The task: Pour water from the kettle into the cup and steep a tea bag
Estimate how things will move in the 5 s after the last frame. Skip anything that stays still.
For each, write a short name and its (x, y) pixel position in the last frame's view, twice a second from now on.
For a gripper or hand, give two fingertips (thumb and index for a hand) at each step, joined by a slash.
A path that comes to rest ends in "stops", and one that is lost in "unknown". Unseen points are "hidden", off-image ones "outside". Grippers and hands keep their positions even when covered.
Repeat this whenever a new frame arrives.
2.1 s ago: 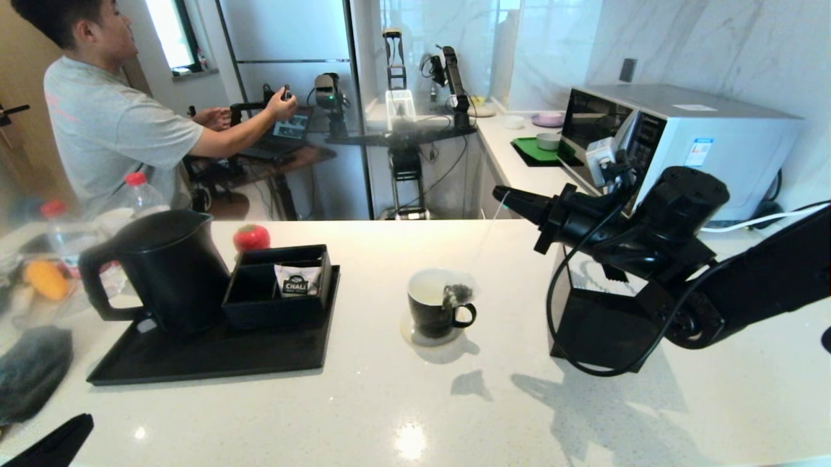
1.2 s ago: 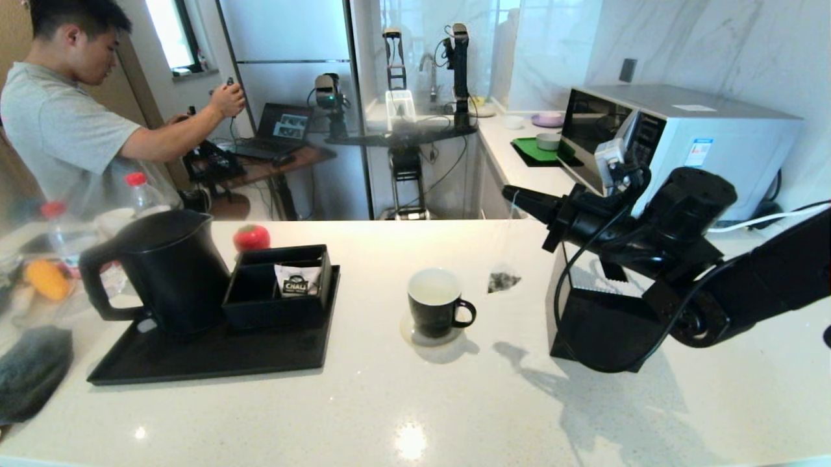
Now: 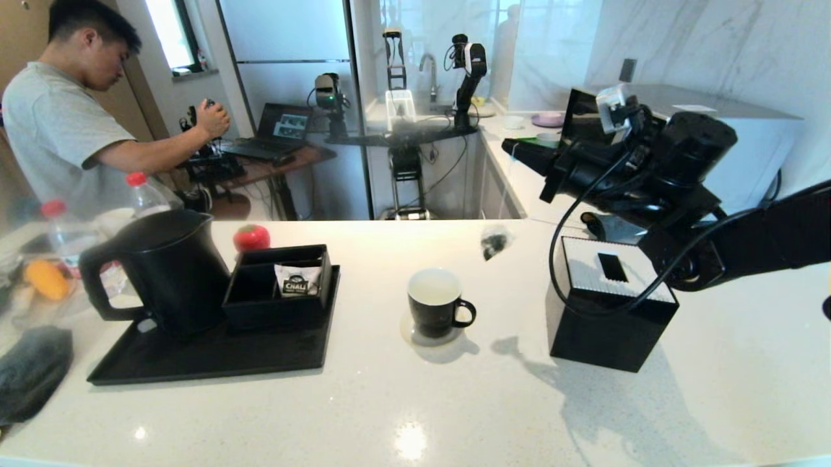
tea bag: (495, 243) (522, 217) (440, 257) (469, 285) (445, 289) (434, 277) hidden hidden hidden hidden (434, 292)
hand on the right: (205, 101)/(219, 106) (210, 110)/(227, 115) (221, 117)/(238, 125) (216, 123)/(235, 129) (164, 178)/(174, 183) (165, 194)/(174, 196) stops
hand on the left: outside outside outside outside (135, 104)/(154, 113) (89, 42)/(64, 34) (133, 69)/(120, 60) (184, 103)/(185, 94) (221, 128)/(234, 120) stops
robot's right gripper: (507, 133)/(508, 133) (496, 128)/(496, 128) (475, 149)/(475, 149) (439, 191)/(440, 191) (434, 184)/(434, 183) (428, 173)/(428, 172) (430, 205)/(430, 204) (432, 245)/(432, 244) (426, 270)/(427, 269) (425, 254)/(426, 253) (427, 205)/(428, 204)

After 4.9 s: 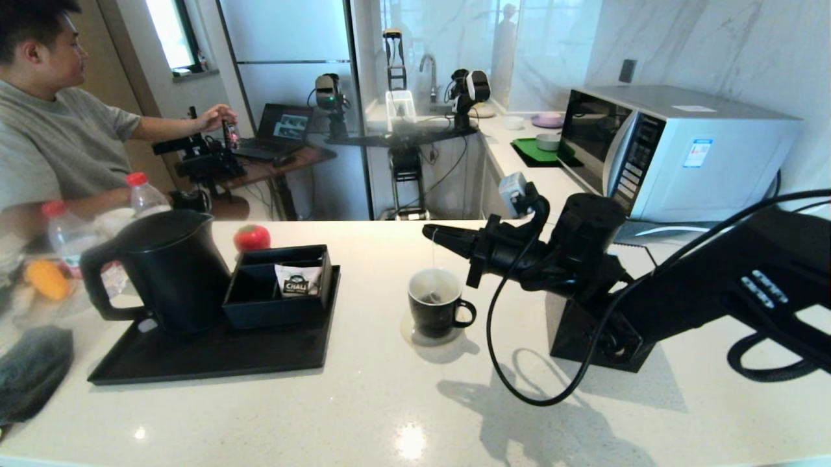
tea bag: (432, 297) (440, 278) (447, 258) (448, 260) (446, 258) (450, 251) (441, 264) (435, 277) (434, 288) (433, 300) (428, 291)
hand on the left: (221, 122)/(235, 115) (201, 143)/(213, 138) (180, 163)/(191, 161) stops
robot's right gripper: (427, 219)/(427, 219) (436, 164)/(437, 163) (448, 172)/(449, 172) (445, 174)/(446, 174) (449, 163)/(450, 162) (451, 152)/(452, 151) (441, 158)/(442, 158) (435, 190)/(436, 190) (424, 226)/(425, 226) (419, 237)/(419, 236) (420, 203)/(421, 203)

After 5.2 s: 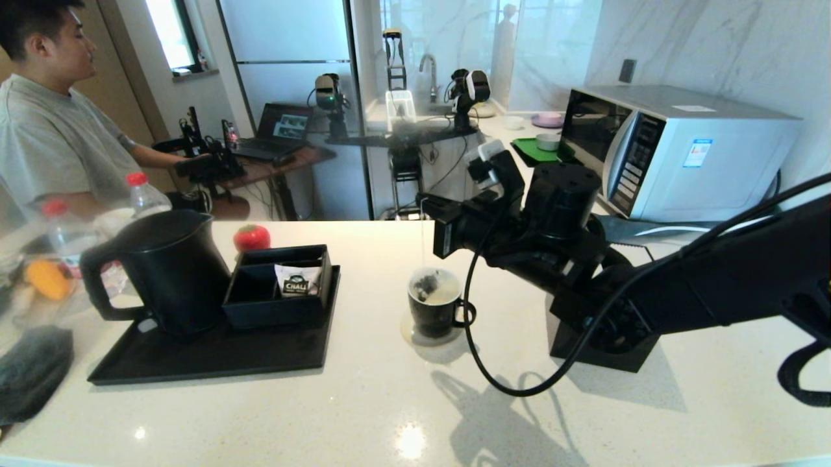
tea bag: (426, 284) (426, 291) (434, 304) (435, 299) (436, 294) (445, 290) (457, 283) (508, 250) (572, 231) (587, 241) (608, 265)
hand on the right: outside outside (195, 208)/(210, 213) (129, 122)/(140, 118) (62, 36)/(70, 23) (65, 43)/(71, 32) (88, 66)/(95, 60) (187, 115)/(195, 108) (236, 176)/(253, 168) (243, 183)/(260, 176) (226, 139)/(239, 137)
robot's right gripper: (418, 188)/(419, 188) (421, 207)/(422, 206) (425, 236)/(426, 236) (426, 237)/(427, 236) (446, 205)/(447, 204) (465, 202)/(466, 202) (473, 188)/(474, 188) (520, 147)/(521, 147) (584, 116)/(585, 116) (624, 129)/(625, 129) (642, 158)/(644, 158)

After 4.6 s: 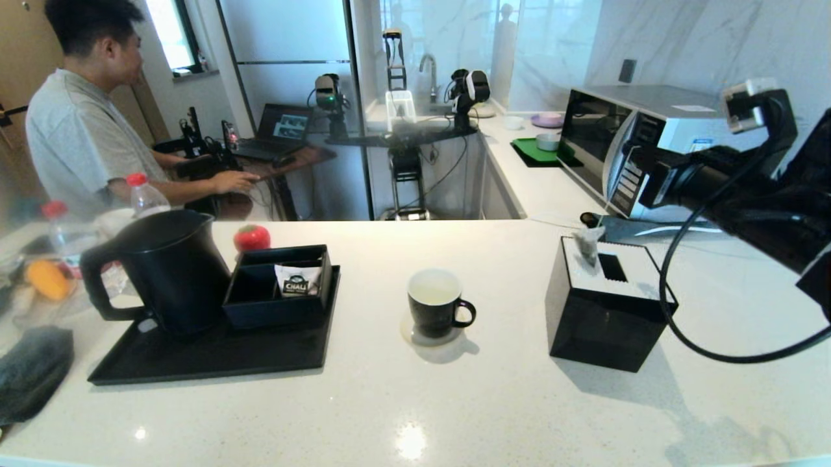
tea bag: (588, 244) (612, 268) (614, 265) hidden hidden hidden hidden hidden hidden hidden hidden
hand on the right: (243, 183)/(260, 176) (223, 132)/(235, 131) (226, 130)/(238, 129) (223, 131)/(237, 132) (222, 144)/(235, 147) (221, 158)/(233, 161) (221, 169)/(232, 173) (225, 161)/(235, 164) (228, 138)/(239, 137) stops
robot's right gripper: (631, 136)/(632, 136) (645, 160)/(647, 159) (670, 163)/(671, 162) (658, 208)/(659, 208) (629, 231)/(630, 231) (624, 231)/(648, 222) (683, 233)/(733, 220) (713, 234)/(776, 224) (773, 215)/(799, 212) (819, 302)/(820, 302) outside

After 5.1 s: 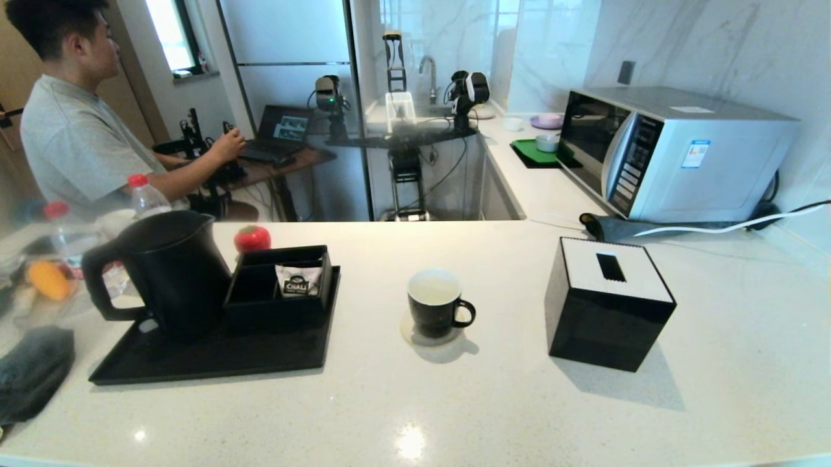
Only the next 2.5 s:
hand on the right: (227, 134)/(239, 131) (227, 134)/(239, 131) (227, 134)/(239, 131) (226, 127)/(238, 125) (226, 118)/(239, 117) (237, 102)/(249, 100)

